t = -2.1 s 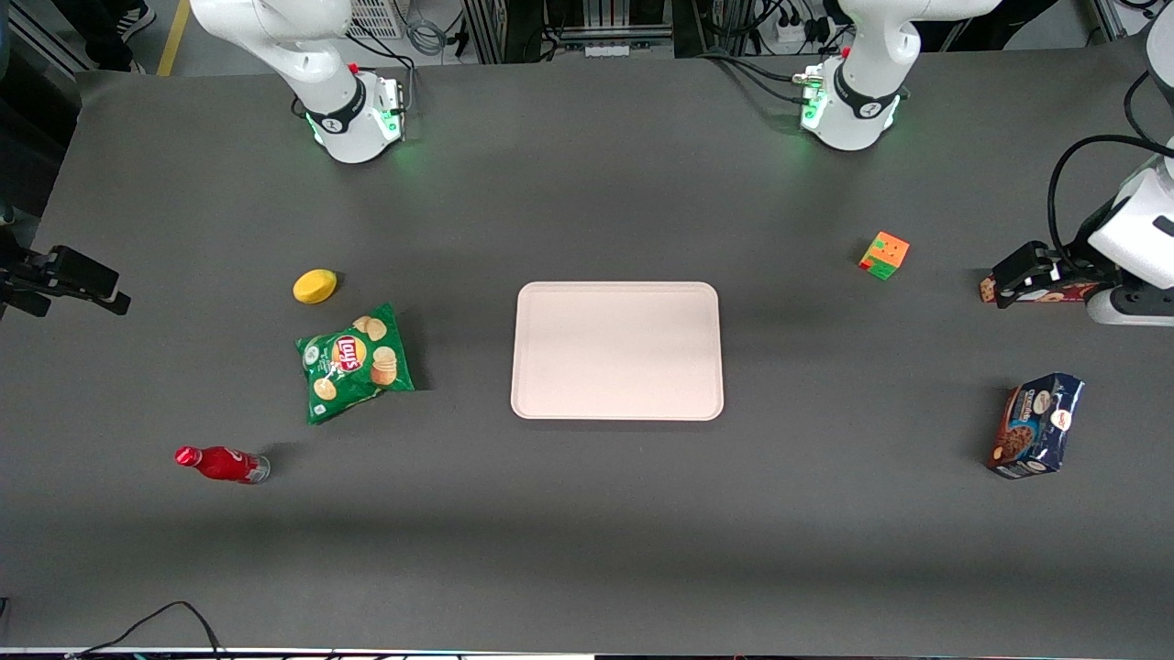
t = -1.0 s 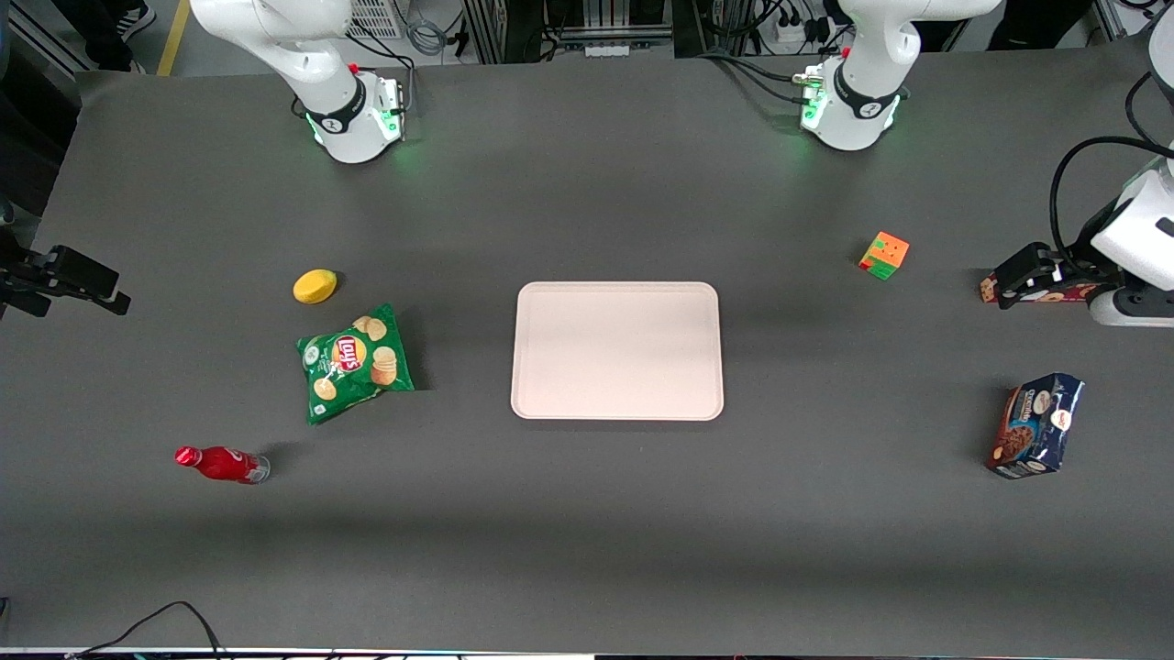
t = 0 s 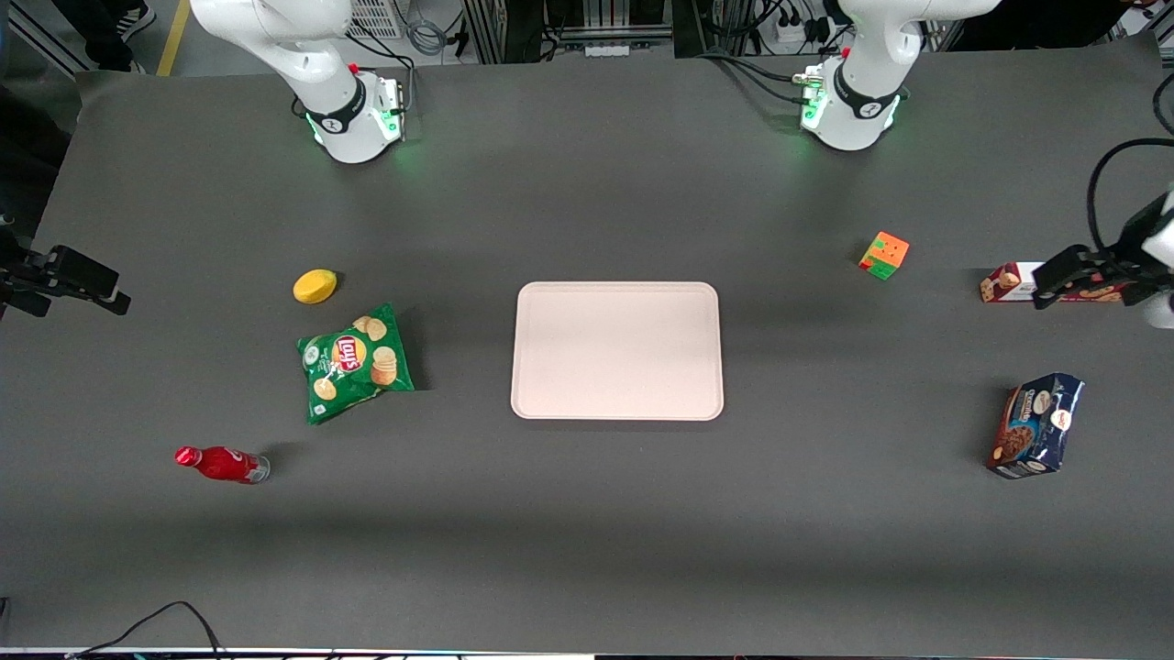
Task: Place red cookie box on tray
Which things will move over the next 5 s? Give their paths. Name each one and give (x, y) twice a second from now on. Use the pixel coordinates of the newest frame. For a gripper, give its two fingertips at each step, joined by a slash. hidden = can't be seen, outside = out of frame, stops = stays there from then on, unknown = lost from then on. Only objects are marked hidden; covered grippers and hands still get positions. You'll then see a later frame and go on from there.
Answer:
gripper: (1039, 302)/(1120, 298) (1158, 276)/outside outside outside outside (1132, 226)/(1152, 279) (1104, 242)/(1126, 290) (1095, 235)/(1109, 282) (1079, 238)/(1093, 284) (1073, 239)/(1088, 282) (1059, 243)/(1073, 286)

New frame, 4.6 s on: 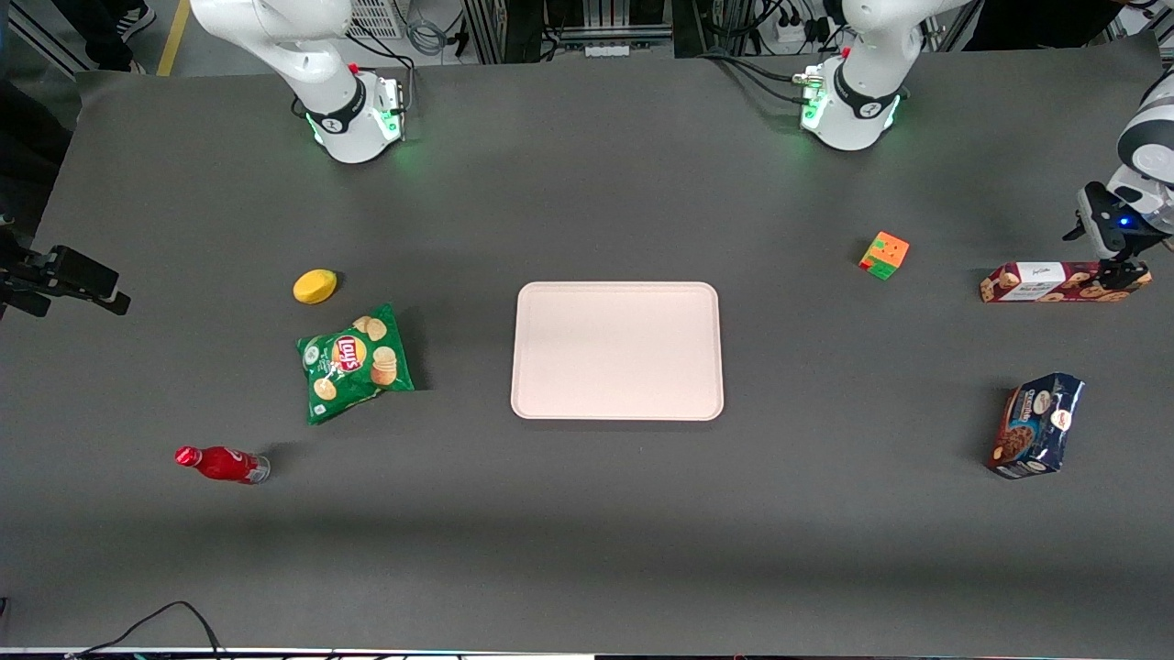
red cookie box: (1066, 282) (1064, 278) (1066, 277) (1092, 290) (1145, 317) (1172, 345) (1144, 358) (1068, 357) (940, 347) (813, 338) (726, 339)
gripper: (1068, 240)/(1084, 283) (1058, 244)/(1072, 286) (1064, 262)/(1071, 281) (1095, 284)/(1101, 294) outside outside outside (1063, 338)/(1079, 347) (911, 333)/(927, 335) (797, 326)/(813, 325) (705, 326)/(719, 326)

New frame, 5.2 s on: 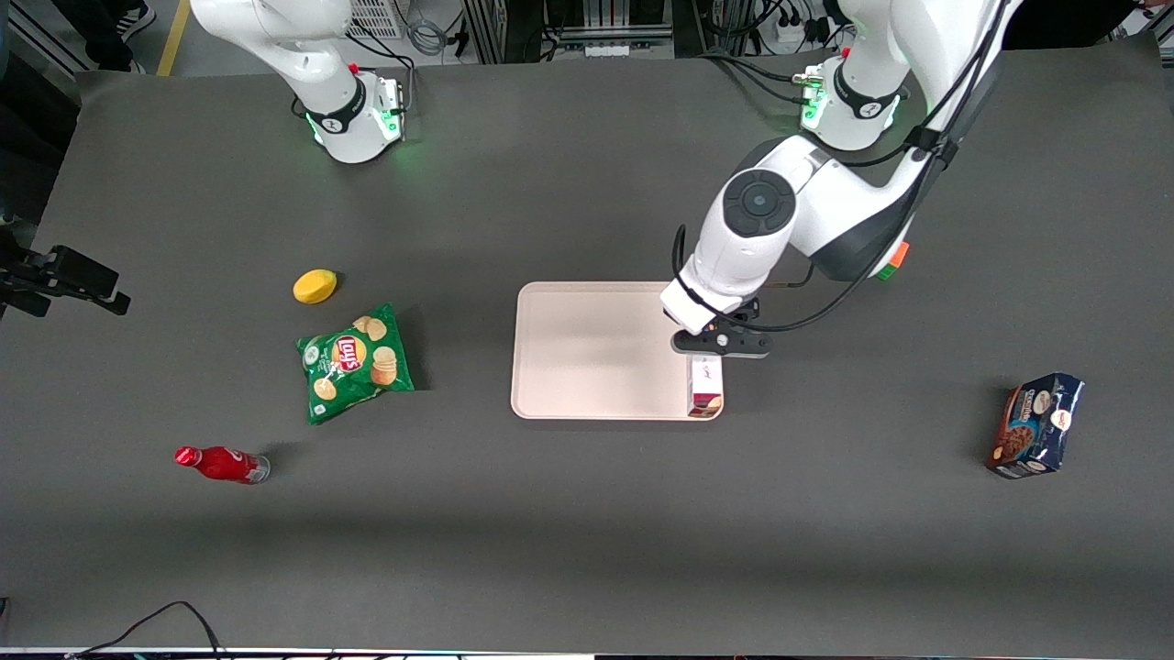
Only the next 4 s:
red cookie box: (704, 343) (699, 350) (695, 352) (689, 343) stops
gripper: (694, 327)/(708, 328) (686, 338)/(699, 338) (684, 343)/(697, 343) (679, 334)/(691, 334) (679, 334)/(691, 334) (667, 332)/(699, 333) (661, 332)/(710, 334) (678, 327)/(734, 329) (773, 279)/(848, 290)

